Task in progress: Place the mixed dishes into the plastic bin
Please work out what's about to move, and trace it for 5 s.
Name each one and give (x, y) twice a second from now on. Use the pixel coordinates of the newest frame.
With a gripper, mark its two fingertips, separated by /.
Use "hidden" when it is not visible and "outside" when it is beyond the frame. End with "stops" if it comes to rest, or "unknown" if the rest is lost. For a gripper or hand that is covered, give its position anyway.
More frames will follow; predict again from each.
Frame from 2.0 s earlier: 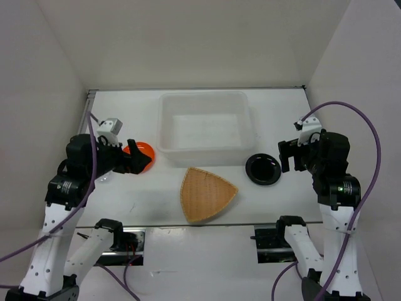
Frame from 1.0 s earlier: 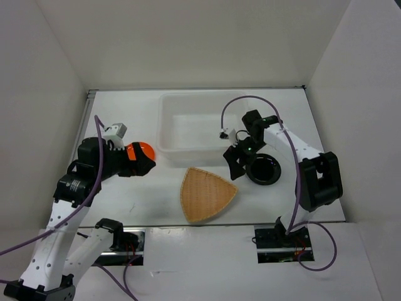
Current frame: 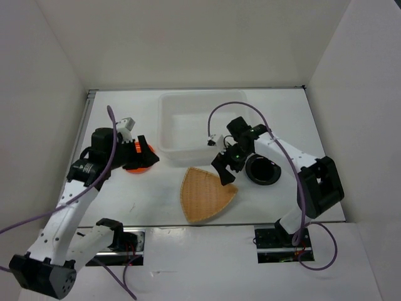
translucent white plastic bin: (206, 128) (206, 128) (207, 121) (207, 115) stops
triangular wicker tray: (206, 194) (206, 194) (206, 194) (206, 194) (206, 194) (206, 194) (204, 192) (202, 170) (207, 121) (211, 113) (212, 114)
robot's left gripper: (143, 160)/(159, 158) (165, 159)/(166, 159) (177, 157)/(177, 157) (179, 150)/(179, 150) (163, 133)/(173, 133) (136, 134)/(156, 133) (121, 143)/(142, 142) (107, 143)/(131, 141) (92, 145)/(118, 141) stops
robot's right gripper: (223, 184)/(231, 170) (229, 164)/(231, 163) (220, 153)/(220, 153) (220, 144)/(220, 144) (218, 169)/(228, 153) (221, 192)/(228, 177) (223, 198)/(225, 195) (224, 193)/(224, 192) (232, 109)/(232, 109) (229, 121)/(229, 121) (228, 123)/(230, 122)

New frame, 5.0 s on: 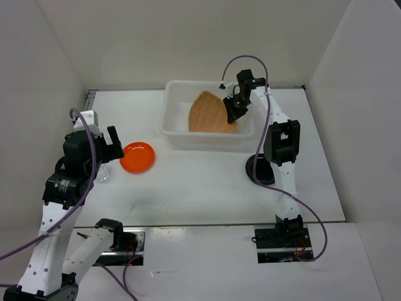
black plate: (263, 169) (263, 169) (263, 169) (263, 169) (262, 170) (257, 172) (273, 172) (278, 148) (242, 91) (213, 111) (213, 113)
robot's right gripper: (229, 123)/(230, 122) (227, 118)/(242, 111) (288, 105)/(310, 102) (278, 161)/(292, 163) (273, 161)/(281, 165) (270, 174)/(271, 175) (284, 174)/(284, 174) (296, 146)/(296, 146) (257, 88)/(257, 88) (224, 107)/(224, 107) (224, 106)/(230, 101)

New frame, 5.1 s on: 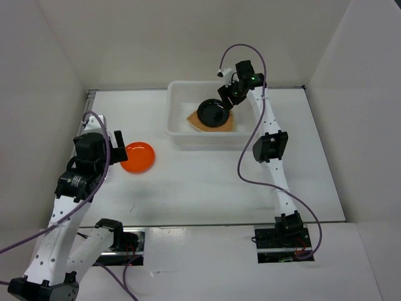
orange plate: (137, 157) (137, 157) (137, 157) (137, 157) (137, 157) (145, 155) (152, 151) (155, 148) (144, 138) (146, 105) (179, 86)
robot's left gripper: (97, 150)/(121, 146) (126, 154)/(145, 147) (132, 163)/(149, 152) (116, 155)/(134, 145) (116, 162)/(133, 152) (122, 164)/(138, 154) (133, 158)/(141, 153) (143, 155)/(143, 155) (127, 140)/(127, 140) (120, 116)/(120, 116) (171, 87)/(171, 87)
robot's right gripper: (224, 109)/(232, 103) (236, 92)/(251, 82) (258, 157)/(271, 155) (264, 155)/(279, 153) (265, 155)/(280, 153) (268, 154)/(283, 152) stops

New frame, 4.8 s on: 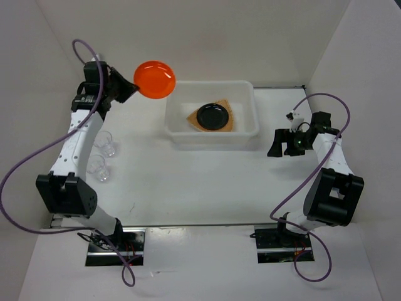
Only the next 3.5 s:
orange plate: (155, 80) (215, 95) (219, 110) (209, 116) stops
robot's left gripper: (139, 88)/(139, 88) (198, 94)/(198, 94) (204, 106)/(204, 106) (194, 114)/(197, 112) (168, 94)/(185, 88) (95, 138)/(113, 125) (97, 135)/(113, 123) (108, 142)/(123, 132)

